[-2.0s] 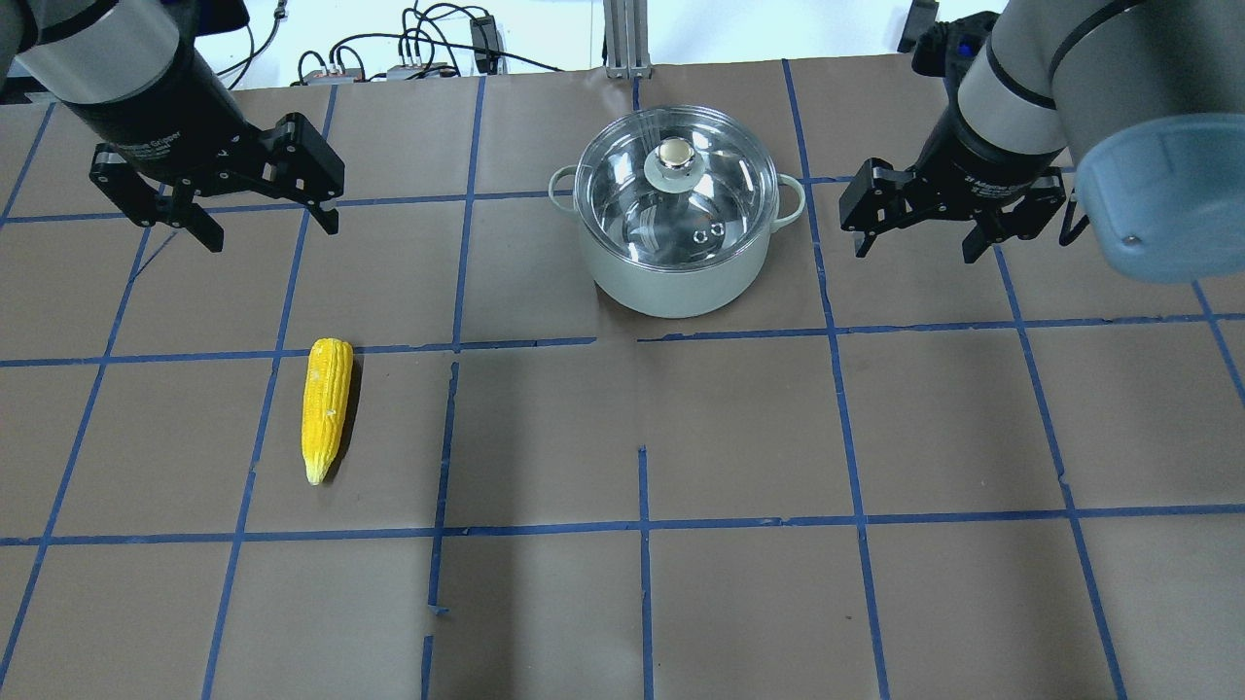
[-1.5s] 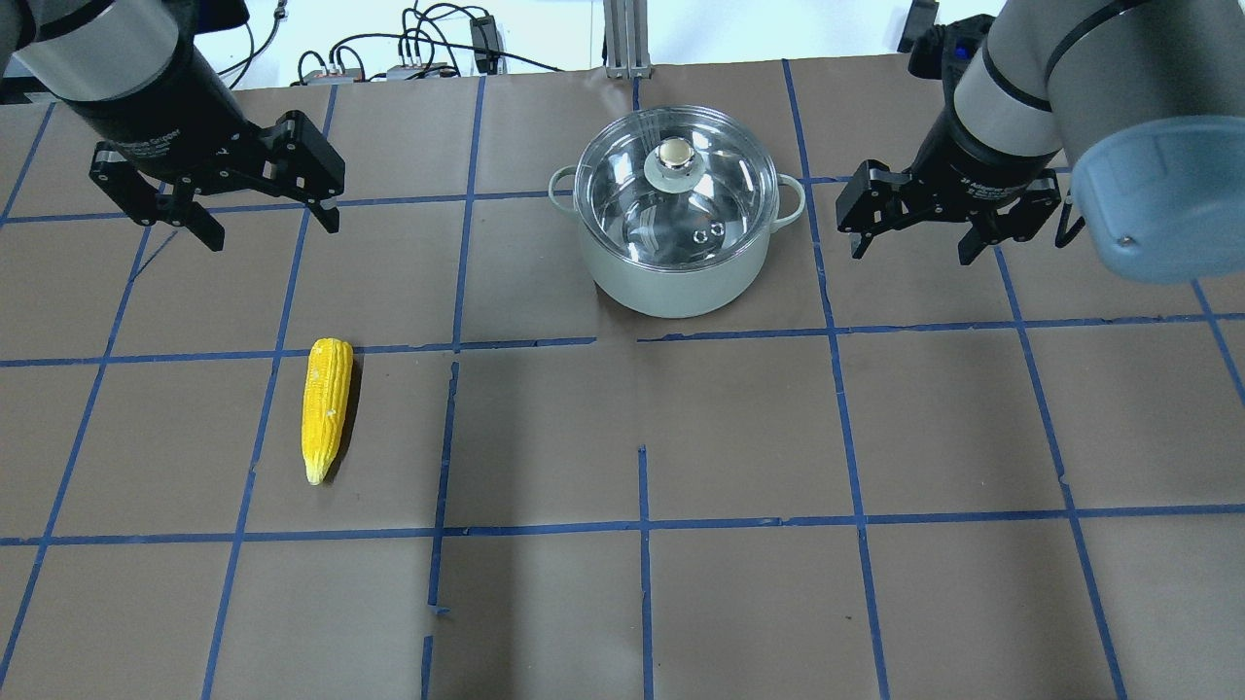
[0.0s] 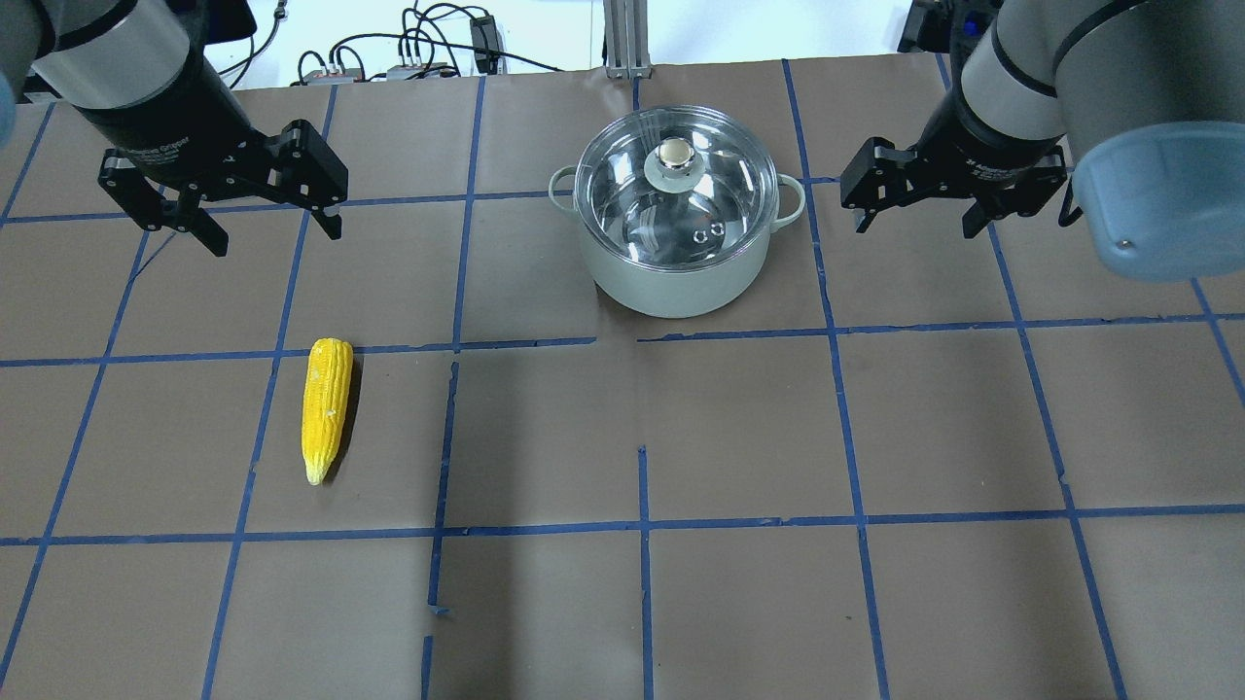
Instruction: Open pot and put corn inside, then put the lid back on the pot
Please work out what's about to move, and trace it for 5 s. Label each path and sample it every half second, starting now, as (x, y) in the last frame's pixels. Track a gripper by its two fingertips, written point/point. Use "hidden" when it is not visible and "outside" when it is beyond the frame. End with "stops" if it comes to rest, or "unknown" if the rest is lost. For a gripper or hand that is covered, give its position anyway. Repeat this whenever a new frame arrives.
robot's right gripper: (858, 227)/(955, 235) (854, 247)/(950, 258) (857, 212)/(956, 224) (766, 154)/(863, 159) (662, 157)/(745, 155) (645, 178)/(716, 175) (645, 183)/(713, 180) (642, 165)/(710, 162) stops

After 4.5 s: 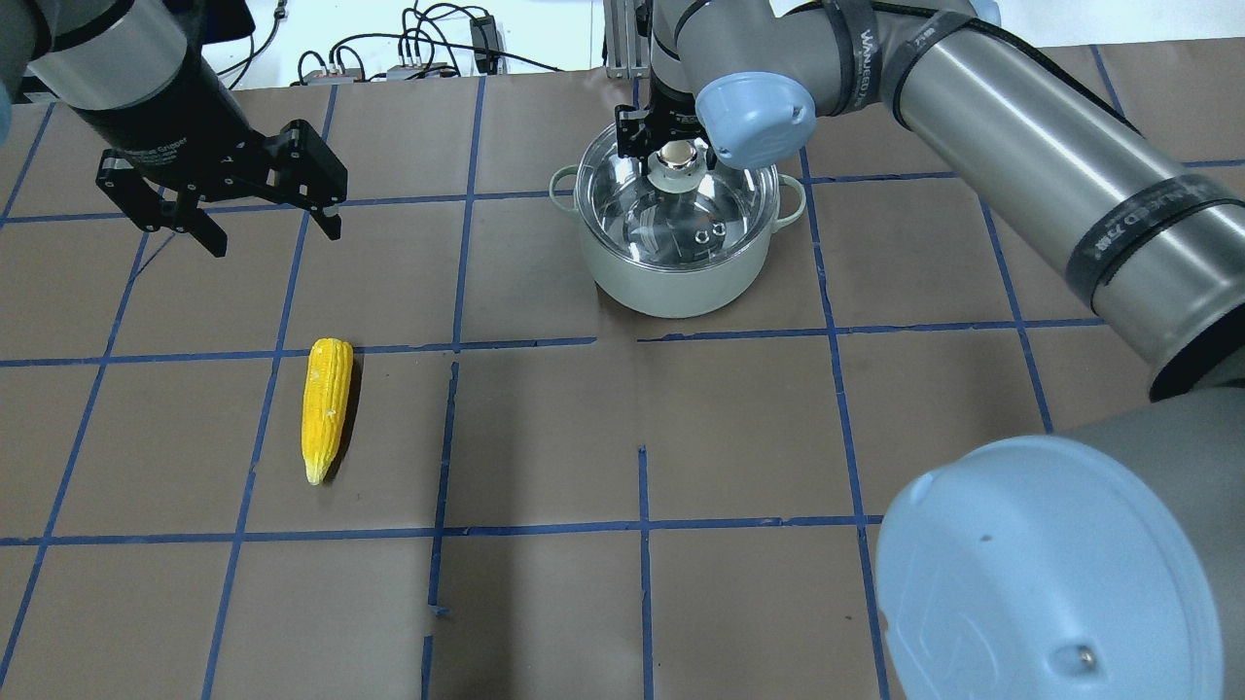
robot's left gripper: (227, 247)/(333, 231) (227, 247)/(333, 231) (226, 247)/(331, 231) (226, 247)/(332, 231) (223, 245)/(329, 228) (218, 239)/(324, 222) (210, 228)/(317, 211) stops

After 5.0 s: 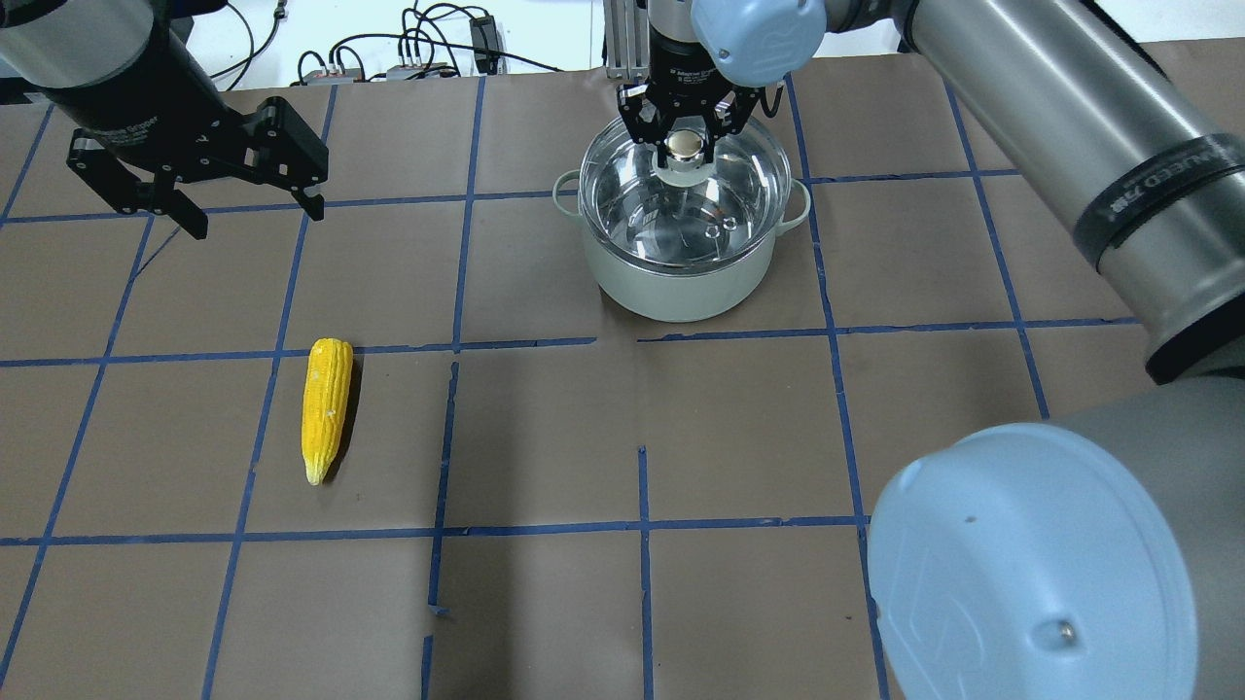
glass pot lid: (685, 181) (706, 160) (736, 155) (780, 182) (832, 233) (885, 288) (895, 299) (899, 286) (907, 276) (935, 266) (1012, 261)
yellow corn cob: (327, 408) (327, 408) (327, 408) (327, 408) (327, 408) (327, 408) (324, 402) (336, 330) (432, 217) (549, 163) (638, 177)
robot's left gripper: (209, 229)/(316, 211) (205, 241)/(311, 225) (191, 301)/(284, 288) (236, 355)/(313, 346) (274, 377)/(343, 369) (296, 385)/(356, 378) (312, 378)/(343, 375) (331, 302)/(353, 299) (426, 181)/(449, 178) (564, 119)/(585, 116) (627, 143)/(647, 141)
robot's right gripper: (661, 165)/(703, 162) (677, 136)/(723, 133) (716, 107)/(767, 103) (748, 154)/(798, 149) (803, 203)/(854, 198) (860, 271)/(909, 267) (872, 284)/(920, 282) (875, 272)/(923, 270) (881, 263)/(930, 260) (925, 249)/(975, 248) (988, 246)/(1040, 247)

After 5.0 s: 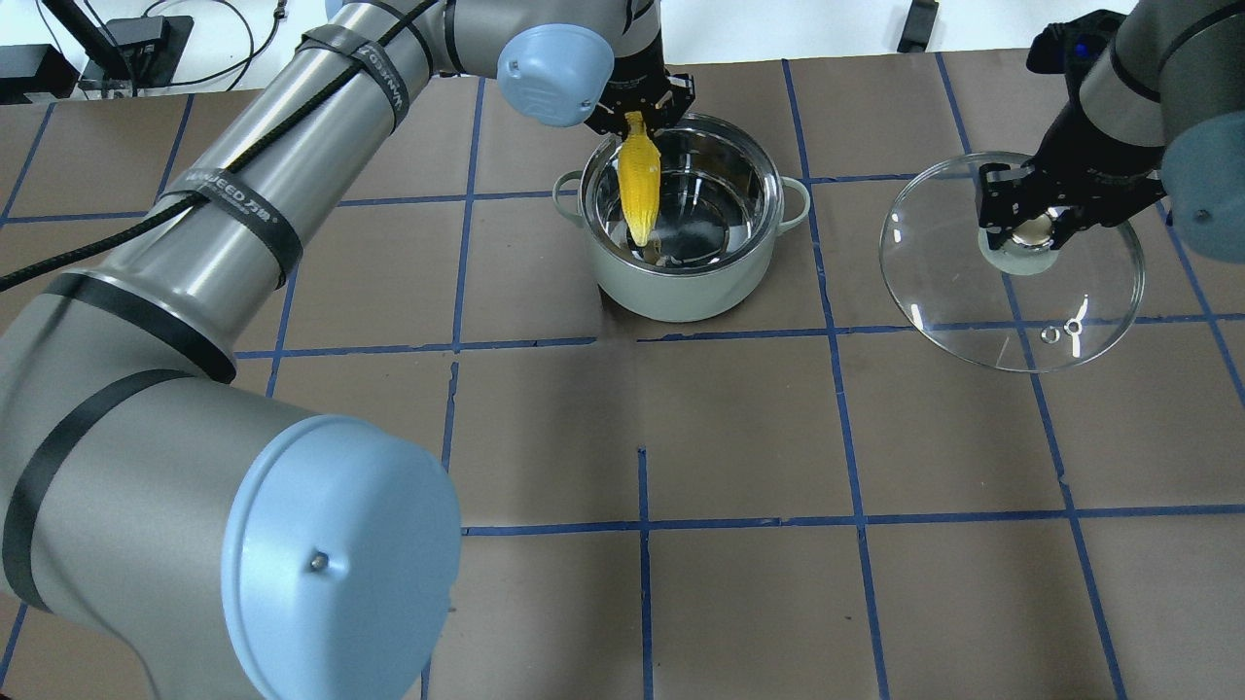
glass pot lid: (1012, 261) (1016, 267) (1013, 270) (955, 248) (859, 227) (754, 210) (700, 202) (694, 198) stops
yellow corn cob: (638, 177) (653, 194) (669, 210) (687, 210) stops
robot's left gripper: (626, 142)/(647, 140) (636, 167)/(674, 165) (585, 138)/(658, 132) (439, 122)/(524, 115) (242, 199)/(342, 192) (190, 209)/(298, 201) (199, 159)/(306, 150) (218, 160)/(322, 152) stops
robot's right gripper: (987, 246)/(1039, 247) (1000, 247)/(1052, 248) (997, 255)/(1049, 257) (957, 241)/(1008, 244) (847, 206)/(895, 204) (713, 194)/(758, 187) (672, 188)/(714, 181) stops

